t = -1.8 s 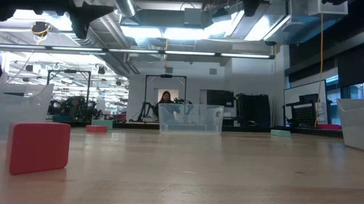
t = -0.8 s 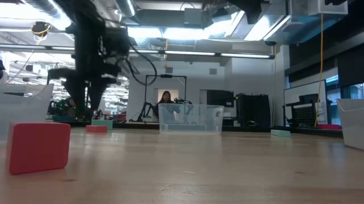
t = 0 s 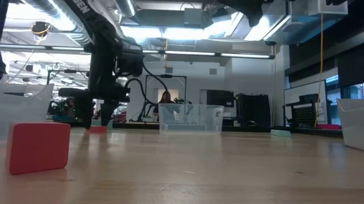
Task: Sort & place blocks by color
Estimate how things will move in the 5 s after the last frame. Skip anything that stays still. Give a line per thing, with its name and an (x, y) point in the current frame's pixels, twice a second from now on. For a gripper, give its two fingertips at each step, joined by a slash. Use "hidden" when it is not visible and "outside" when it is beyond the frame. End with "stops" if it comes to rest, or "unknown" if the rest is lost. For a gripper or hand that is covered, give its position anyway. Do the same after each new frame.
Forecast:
flat red block: (96, 129) (102, 116) (122, 84) hidden hidden hidden hidden hidden hidden hidden hidden
robot's left gripper: (103, 129)/(89, 129) (99, 133)/(88, 133) (132, 84)/(131, 81) outside outside outside outside outside outside outside outside
robot's right gripper: outside/(217, 1) outside/(217, 2) outside/(217, 2) outside outside outside outside outside outside outside outside

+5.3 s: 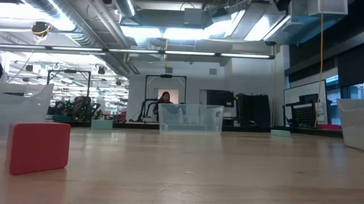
robot's right gripper: outside outside outside outside outside outside outside outside outside/(254, 5) outside outside

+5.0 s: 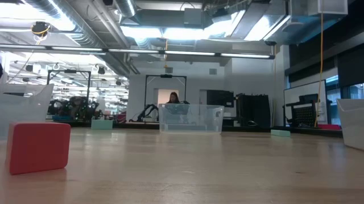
red rectangular block: (38, 148) (38, 148) (38, 148) (38, 148) (38, 148) (38, 148) (76, 108) (131, 26) (139, 7) (151, 1) (184, 1)
robot's left gripper: outside outside (102, 49)/(35, 28) (82, 108)/(7, 104) (80, 141)/(9, 147) (71, 152)/(5, 159) (82, 134)/(52, 134) (138, 36)/(132, 31) (146, 13)/(145, 4) (157, 5)/outside (200, 6)/outside
robot's right gripper: outside outside outside outside outside outside outside outside outside/(221, 1) outside outside

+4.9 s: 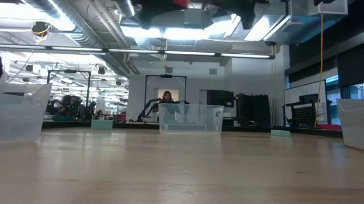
red rectangular block: (178, 1) (210, 1) (215, 1) (227, 1) hidden hidden (361, 32) hidden hidden hidden hidden
robot's left gripper: (189, 4)/outside (218, 4)/outside (218, 3)/outside (191, 11)/outside outside outside stops
robot's right gripper: outside/(211, 2) outside outside outside outside outside outside outside outside outside outside

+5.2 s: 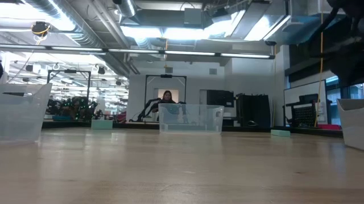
mint green block: (280, 133) (280, 133) (280, 133) (280, 133) (280, 133) (280, 133) (280, 133) (280, 133) (280, 133) (280, 133) (290, 126)
robot's right gripper: outside outside outside outside outside outside (236, 25)/(244, 35) (265, 107)/(279, 108) (268, 125)/(290, 125) (268, 136)/(290, 136) (286, 134)/(294, 133)

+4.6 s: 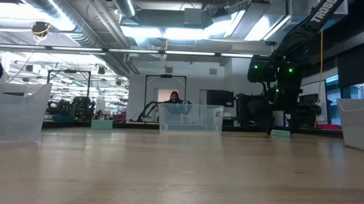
mint green block: (280, 133) (292, 125) (234, 30) (224, 1) hidden hidden hidden hidden hidden hidden hidden
robot's right gripper: (269, 136)/(289, 136) (283, 126)/(291, 125) (234, 29)/(234, 38) outside outside outside outside outside outside outside/(213, 4) outside/(214, 6)

